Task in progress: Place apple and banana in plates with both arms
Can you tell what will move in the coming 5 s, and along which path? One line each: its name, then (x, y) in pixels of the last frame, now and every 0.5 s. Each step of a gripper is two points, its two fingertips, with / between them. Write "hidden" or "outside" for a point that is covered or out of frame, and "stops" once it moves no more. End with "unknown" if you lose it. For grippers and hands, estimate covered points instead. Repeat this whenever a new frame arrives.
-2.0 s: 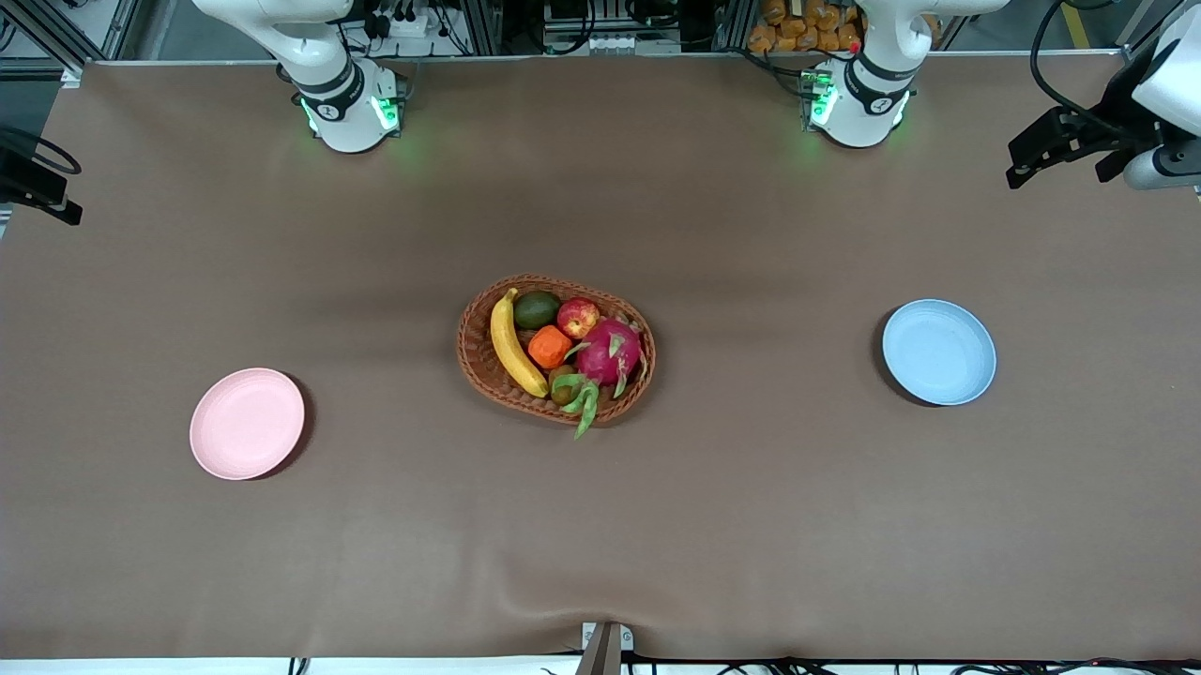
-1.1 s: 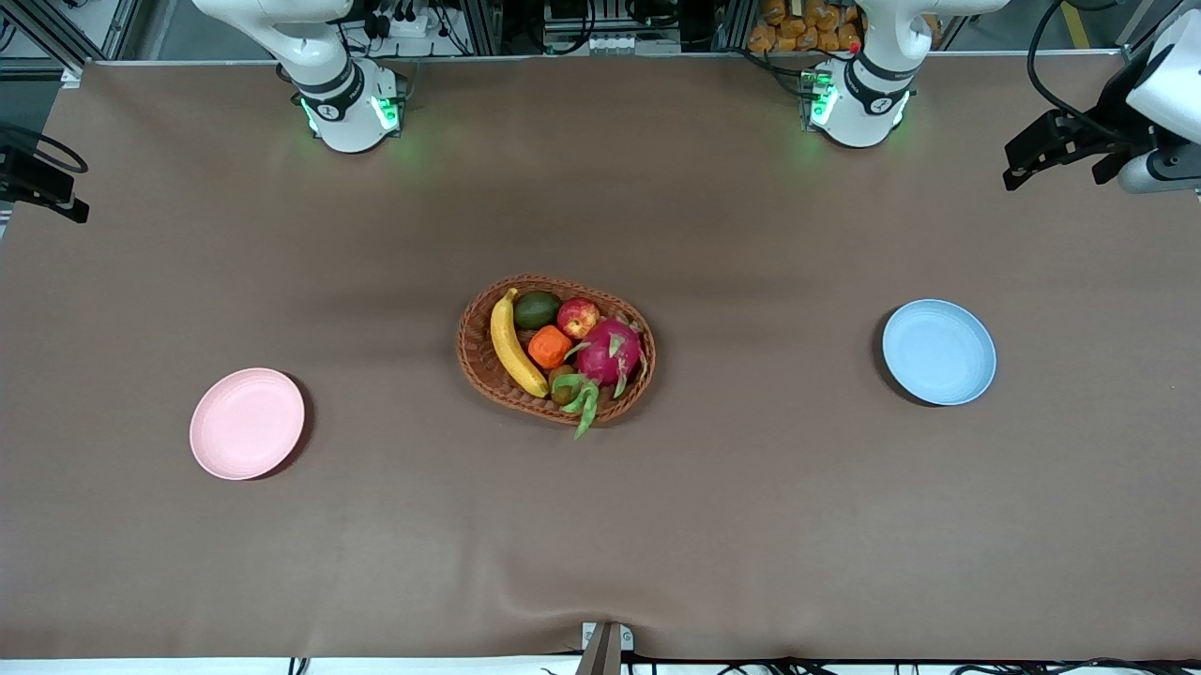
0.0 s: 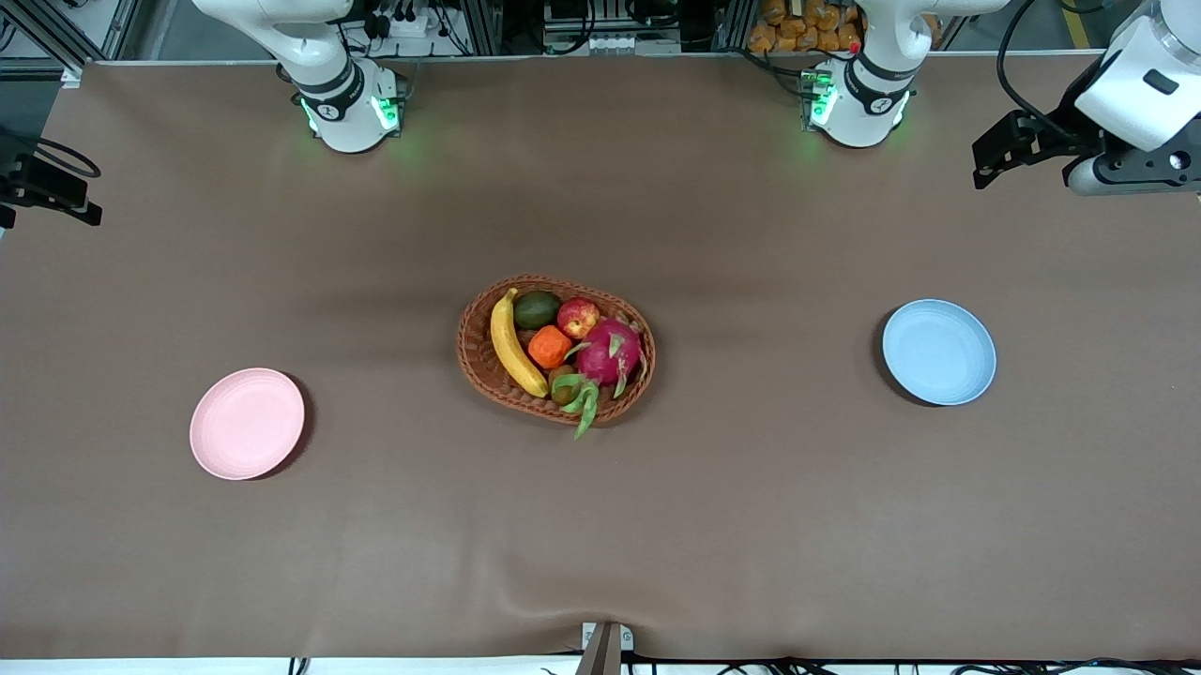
robot's left gripper: (979, 183)/(1061, 179) (935, 192)/(1013, 187) (775, 251)/(838, 228) (657, 285)/(703, 250) (595, 303)/(636, 270) (570, 294)/(618, 275) (567, 290)/(617, 280) (551, 292)/(602, 290) (554, 298)/(604, 300) (558, 305)/(607, 308) (558, 308)/(601, 311)
robot's right gripper: (17, 221)/(97, 218) (26, 222)/(105, 219) (33, 224)/(112, 219) (38, 224)/(117, 219) (41, 225)/(119, 220) (45, 225)/(123, 220) (52, 227)/(129, 222) (73, 234)/(147, 228) (90, 239)/(164, 231) (127, 245)/(194, 235) (191, 268)/(247, 258)

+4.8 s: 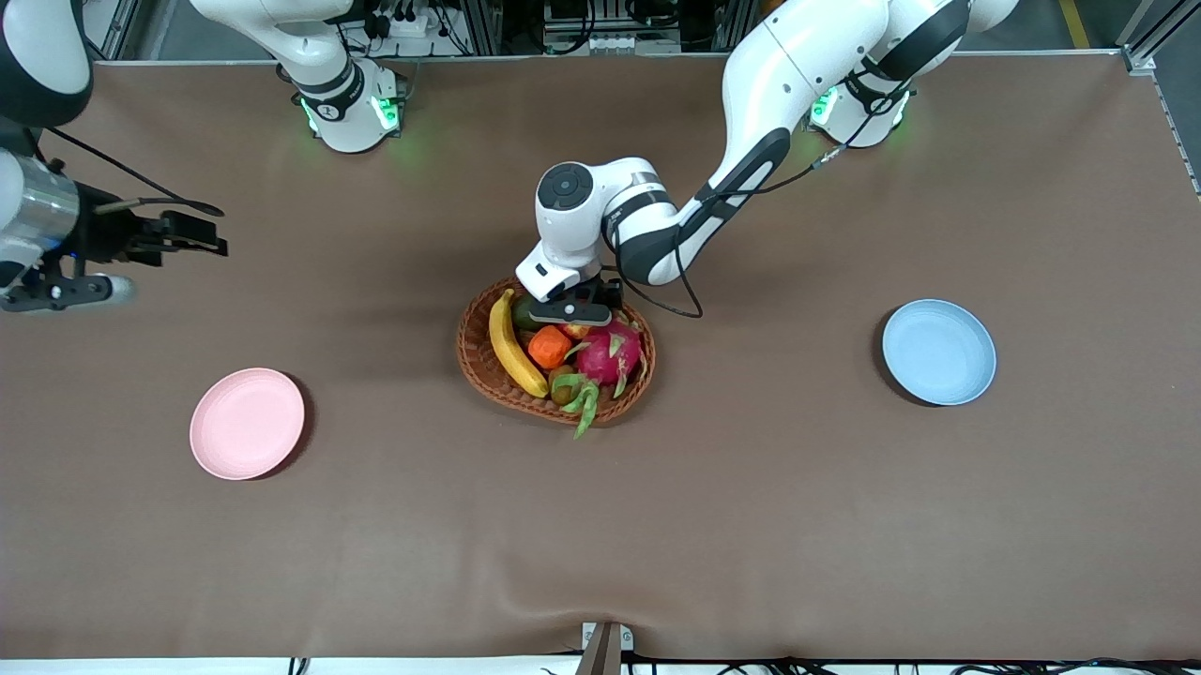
red apple: (578, 319) (575, 315) (631, 316) (783, 339) (919, 360) (980, 365) (944, 360) stops
yellow banana: (512, 347) (512, 347) (512, 347) (512, 347) (512, 347) (512, 347) (512, 347) (512, 347) (509, 345) (479, 354) (399, 368)
robot's left gripper: (557, 307)/(603, 310) (554, 308)/(592, 309) (571, 292)/(614, 284) (770, 331)/(817, 315) (923, 358)/(969, 345) (962, 363)/(1002, 354) (927, 356)/(965, 349) (927, 356)/(976, 346) (997, 352)/(1062, 339) (1048, 302)/(1132, 290) (1047, 276)/(1133, 266)
robot's right gripper: (164, 259)/(225, 249) (246, 284)/(299, 273) (331, 308)/(382, 295) (418, 310)/(466, 301) (472, 305)/(519, 305) (478, 296)/(523, 303) (486, 294)/(520, 299) (496, 292)/(518, 295) (499, 292)/(508, 294) (458, 294)/(469, 296) (370, 317)/(381, 318)

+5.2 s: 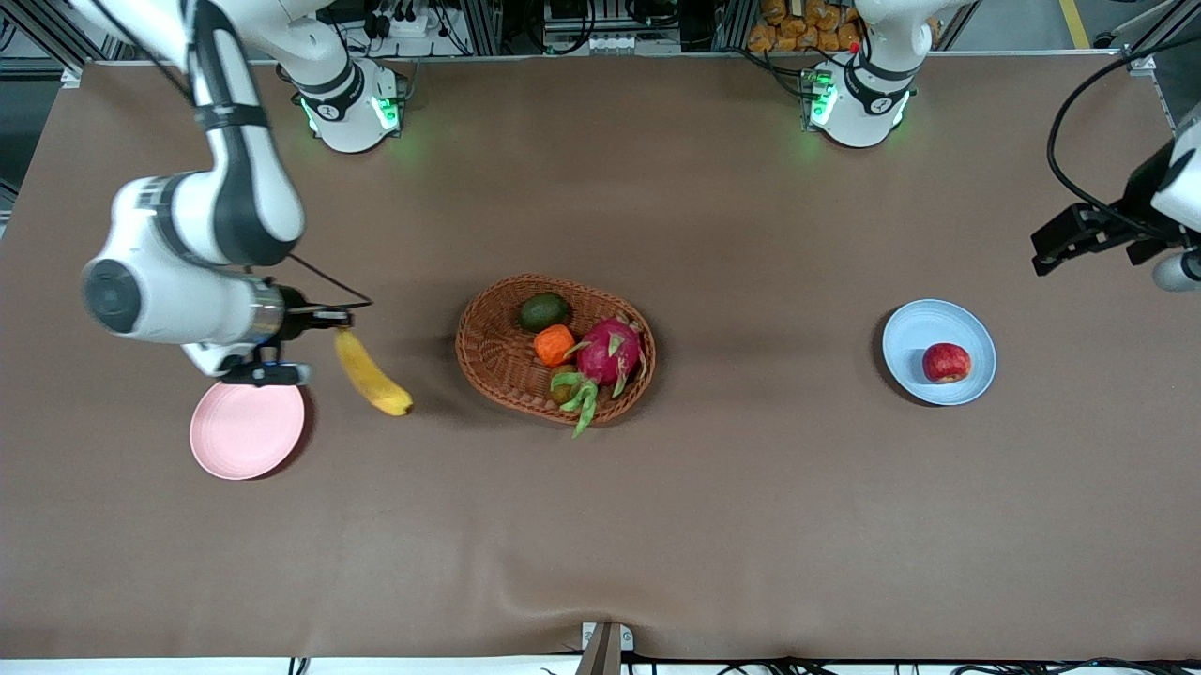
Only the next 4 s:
yellow banana: (370, 371) (286, 385) (247, 417) (240, 423) (236, 434) stops
robot's left gripper: (1041, 269)/(1128, 258) (1034, 241)/(1118, 228) (1017, 235)/(1096, 224) (1016, 235)/(1094, 224) (1023, 225)/(1100, 214) stops
robot's right gripper: (340, 320)/(351, 320) (244, 335)/(256, 334) (202, 377)/(213, 375) (195, 376)/(208, 372) (180, 394)/(229, 378) (177, 392)/(234, 372) (177, 345)/(239, 329) (72, 283)/(143, 269) (37, 220)/(115, 218)

